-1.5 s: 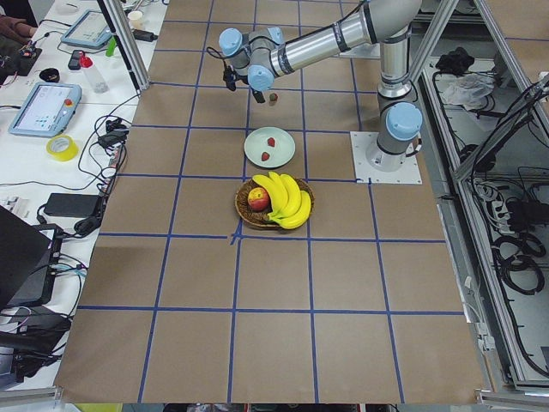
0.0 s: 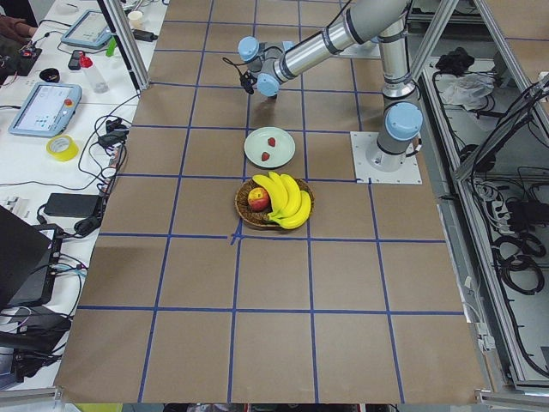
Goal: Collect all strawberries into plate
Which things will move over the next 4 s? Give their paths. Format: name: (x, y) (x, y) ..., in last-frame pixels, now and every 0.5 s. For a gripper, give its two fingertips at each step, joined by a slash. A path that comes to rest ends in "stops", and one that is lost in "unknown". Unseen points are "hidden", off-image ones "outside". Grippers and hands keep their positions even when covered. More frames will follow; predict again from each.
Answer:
red strawberry: (273, 98) (270, 106) (267, 115) (266, 125) (269, 137) (271, 146) stops
robot's left gripper: (274, 99)/(271, 93) (264, 99)/(262, 94) (259, 114)/(257, 109) (274, 136)/(272, 131) (269, 145)/(268, 138) (265, 142)/(260, 125) (250, 109)/(245, 89) (256, 83)/(252, 64) (259, 69)/(258, 52)

